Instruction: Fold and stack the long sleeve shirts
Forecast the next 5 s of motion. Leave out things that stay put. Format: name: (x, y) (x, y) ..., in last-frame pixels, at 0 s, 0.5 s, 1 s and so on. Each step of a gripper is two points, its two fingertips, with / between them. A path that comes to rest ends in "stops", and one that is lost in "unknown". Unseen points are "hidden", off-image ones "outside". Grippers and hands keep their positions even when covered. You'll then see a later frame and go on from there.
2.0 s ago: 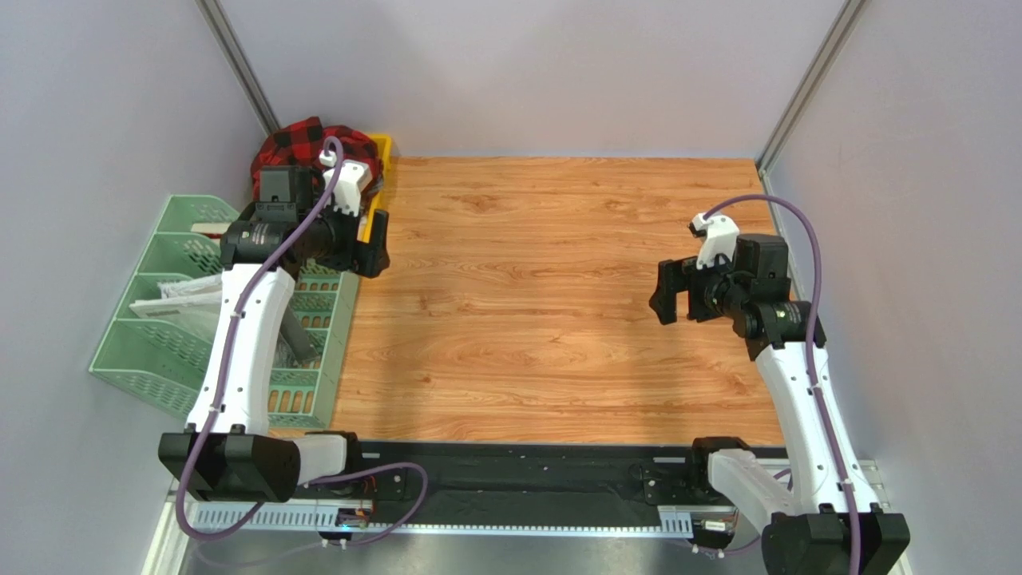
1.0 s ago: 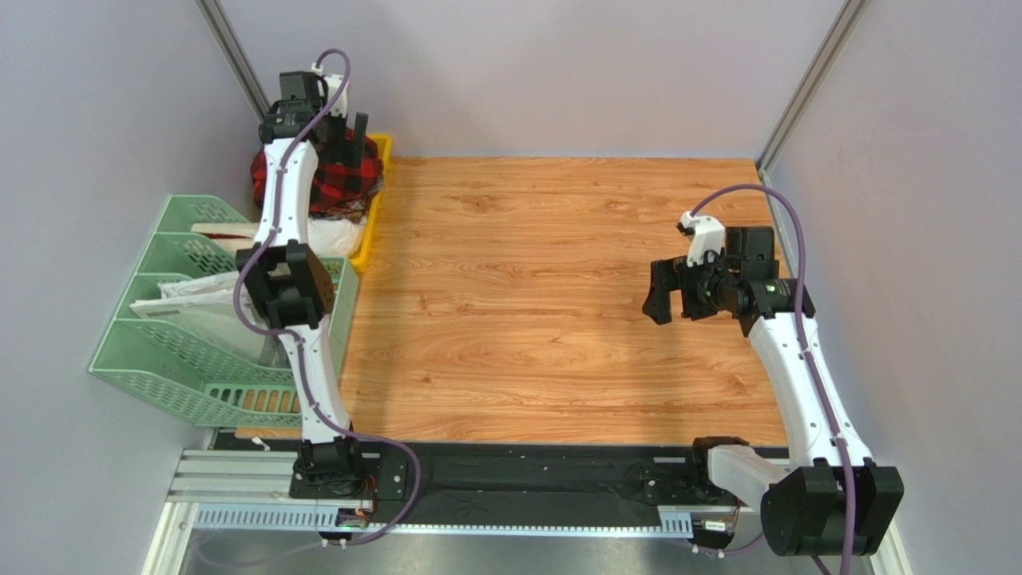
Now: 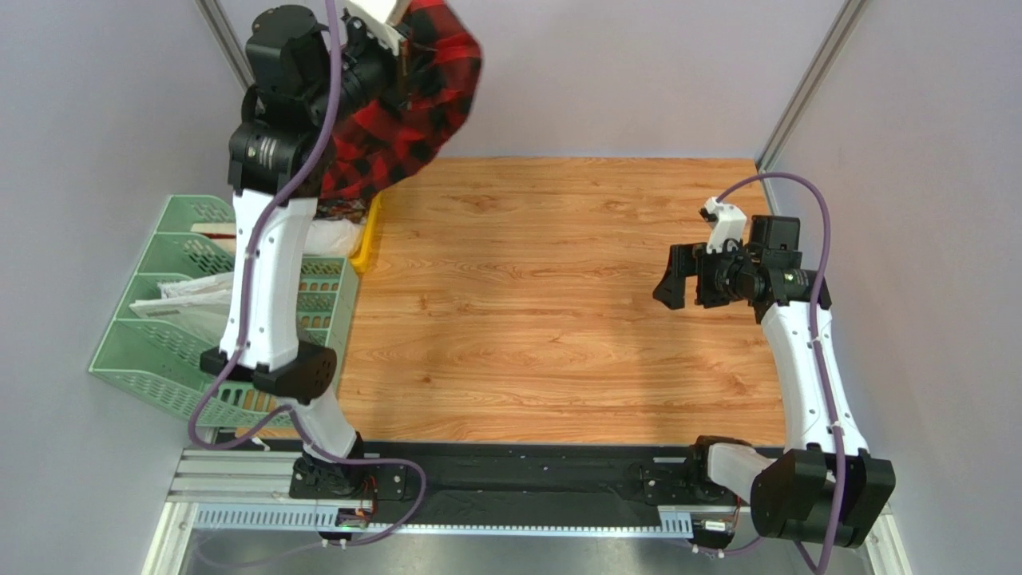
red and black plaid shirt: (391, 109) (522, 274) (559, 319) (559, 319) (553, 295) (602, 256) (615, 249) (617, 249) (622, 247) (526, 174) (548, 270)
robot's left gripper: (427, 46)/(427, 46) (469, 117)/(501, 147) (440, 279)/(459, 309) (428, 283)/(450, 302) (415, 280)/(439, 296) (425, 273)/(449, 291) (492, 277)/(514, 300) (525, 289)/(543, 317) (525, 307)/(525, 307) (398, 132)/(398, 132) (533, 307)/(534, 326)
robot's right gripper: (654, 295)/(694, 289) (670, 286)/(710, 284) (641, 328)/(671, 319) (601, 401)/(617, 371) (595, 336)/(595, 336) (662, 136)/(662, 136) (663, 139)/(663, 139) (669, 139)/(669, 139) (692, 141)/(692, 141) (645, 73)/(645, 73) (690, 155)/(732, 142)

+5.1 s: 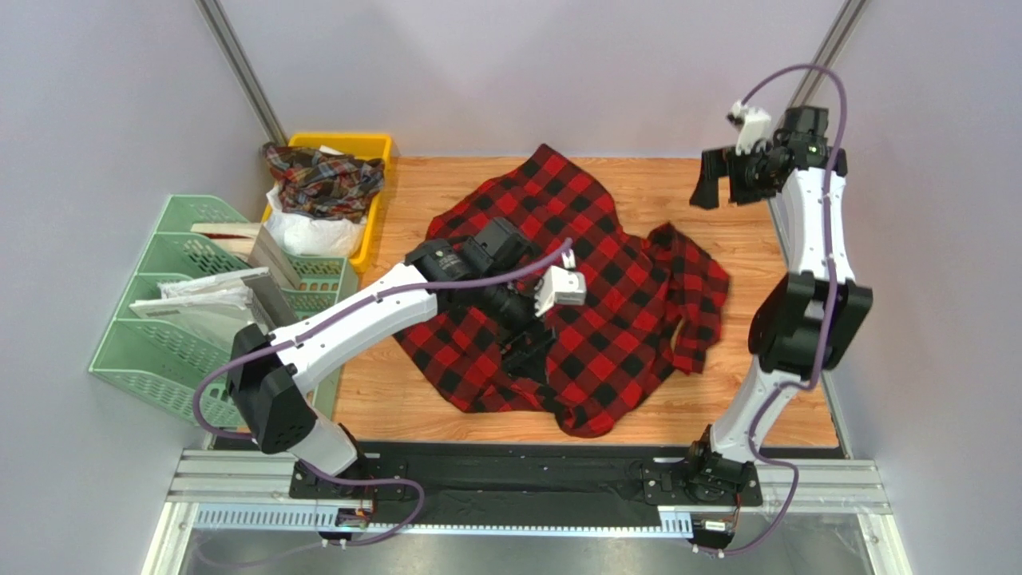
red and black plaid shirt: (556, 300) (559, 310) (552, 312) (542, 315) (540, 315) (540, 313) (541, 312) (544, 303) (545, 292) stops
robot's left gripper: (544, 339)/(547, 377) (464, 276)/(478, 292) (441, 336)/(444, 340) (451, 382)/(451, 383) (451, 330)/(452, 331) (432, 277)/(444, 283) (424, 304)/(432, 308) (428, 274)/(429, 275) (474, 368)/(474, 388) (471, 406)/(466, 424) (554, 420)/(554, 420)
robot's right gripper: (694, 201)/(732, 194) (687, 293)/(722, 295) (692, 310)/(700, 310) (682, 241)/(682, 241) (652, 211)/(652, 211) (617, 175)/(647, 165) (659, 316)/(676, 310) (665, 271)/(684, 265) (653, 303)/(671, 296) (658, 310)/(677, 305) (665, 287)/(684, 286)

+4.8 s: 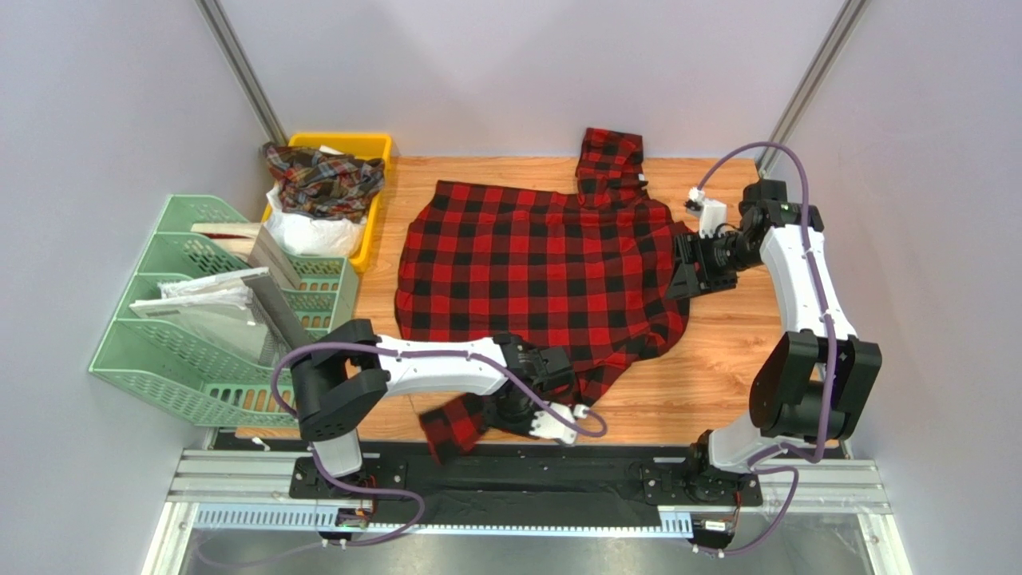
red and black plaid shirt: (545, 291) (548, 273) stops
robot's left gripper: (495, 426)/(495, 426) (568, 274)/(568, 274) (470, 276)/(487, 267) (444, 250)/(461, 248) (429, 254)/(448, 253) (425, 246)/(446, 262) (423, 232)/(440, 260) (474, 293)/(467, 332) (531, 341)/(510, 373) (538, 346)/(531, 357) (552, 358)/(552, 358)
robot's right gripper: (667, 297)/(687, 295) (662, 271)/(683, 271) (654, 306)/(668, 303) (579, 354)/(589, 333) (559, 341)/(559, 341) (568, 338)/(576, 315) (576, 350)/(576, 350) (593, 337)/(593, 337) (607, 356)/(607, 356) (610, 361)/(610, 361) (630, 373)/(630, 373)

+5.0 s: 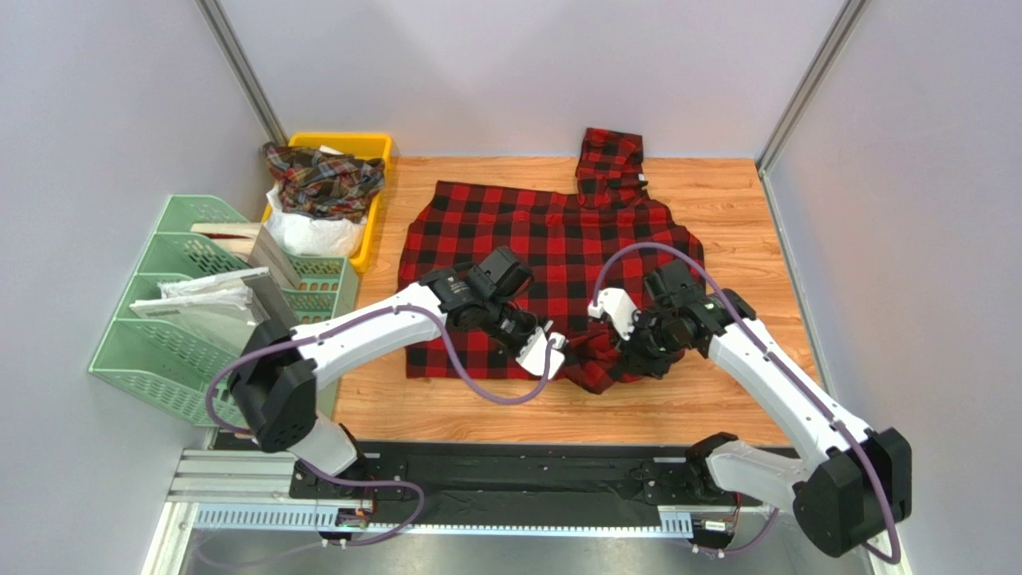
red and black plaid shirt: (549, 276) (554, 291) (560, 304) (560, 305) (560, 318) (561, 324) stops
robot's left gripper: (552, 358)/(552, 358) (588, 434)/(576, 447) (491, 295)/(495, 314) (431, 315)/(439, 330) (424, 335)/(431, 350) (430, 314)/(438, 327) (432, 309)/(442, 326) (446, 147)/(468, 169) (430, 197)/(450, 211) (429, 206)/(448, 222) (441, 203)/(454, 215)
robot's right gripper: (630, 373)/(630, 373) (675, 405)/(692, 364) (662, 351)/(682, 329) (662, 353)/(681, 335) (662, 361)/(678, 343) (654, 338)/(671, 325) (652, 332)/(671, 318) (651, 215)/(680, 208) (647, 218)/(673, 218) (639, 212)/(659, 211) (642, 211)/(642, 211)

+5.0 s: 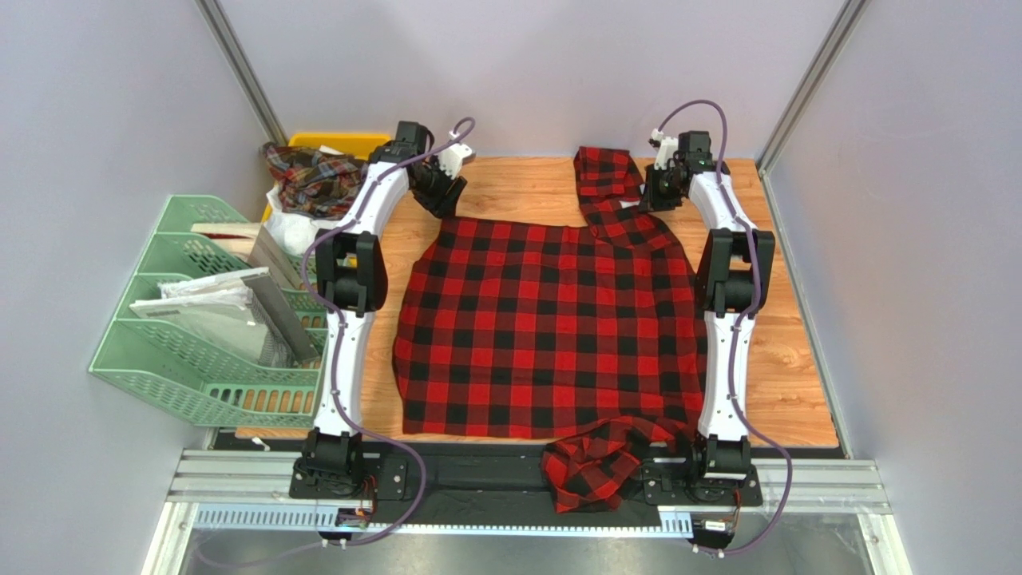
robot's left gripper: (443, 205)/(456, 217) (447, 216)/(452, 221) (448, 211)/(448, 211) (438, 203)/(438, 203) (434, 217)/(434, 217) (427, 243)/(427, 243) (419, 279)/(419, 279) (424, 247)/(429, 269) (429, 240)/(437, 262) (429, 244)/(437, 265) (426, 230)/(438, 259)
robot's right gripper: (642, 211)/(642, 211) (641, 211)/(641, 211) (643, 199)/(643, 199) (648, 195)/(648, 195) (657, 205)/(657, 205) (660, 250)/(660, 250) (650, 297)/(661, 291) (674, 234)/(694, 228) (630, 252)/(653, 240) (638, 249)/(641, 248) (646, 223)/(646, 223)

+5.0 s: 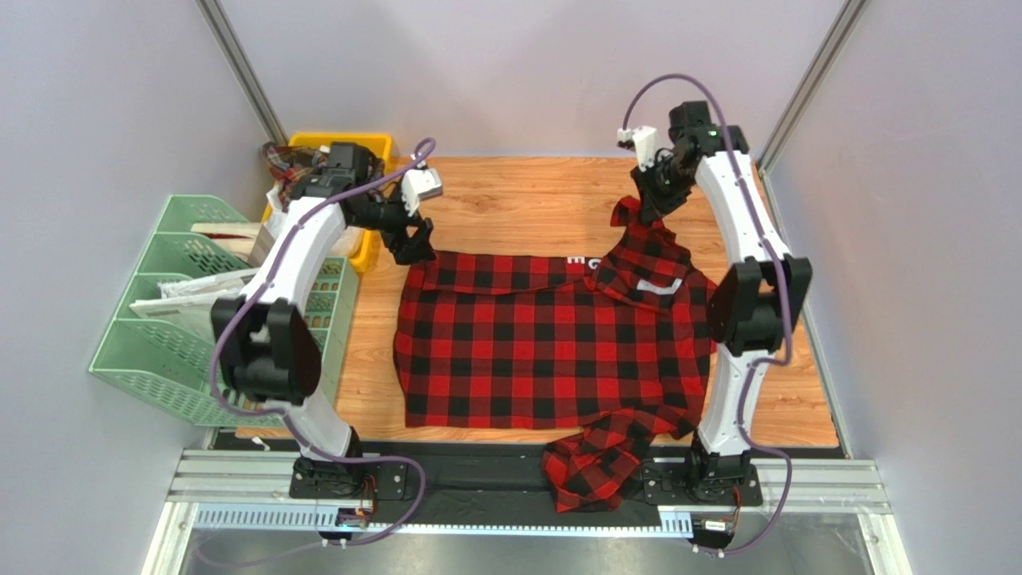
robot's left gripper: (425, 227)/(437, 257) (419, 228)/(431, 279) (441, 298)/(443, 352) (520, 302)/(516, 355) (569, 322)/(563, 355) (564, 334)/(564, 334) (531, 316)/(531, 316) (469, 288)/(469, 288) (451, 296)/(451, 296) (421, 278)/(444, 288) (423, 308)/(440, 315)
robot's right gripper: (647, 220)/(647, 220) (621, 287)/(621, 287) (608, 352)/(608, 352) (584, 334)/(584, 334) (575, 344)/(575, 343) (572, 352)/(574, 341) (608, 297)/(627, 285) (620, 300)/(644, 296) (626, 301)/(649, 295) (656, 320)/(669, 315) (655, 321)/(670, 314)

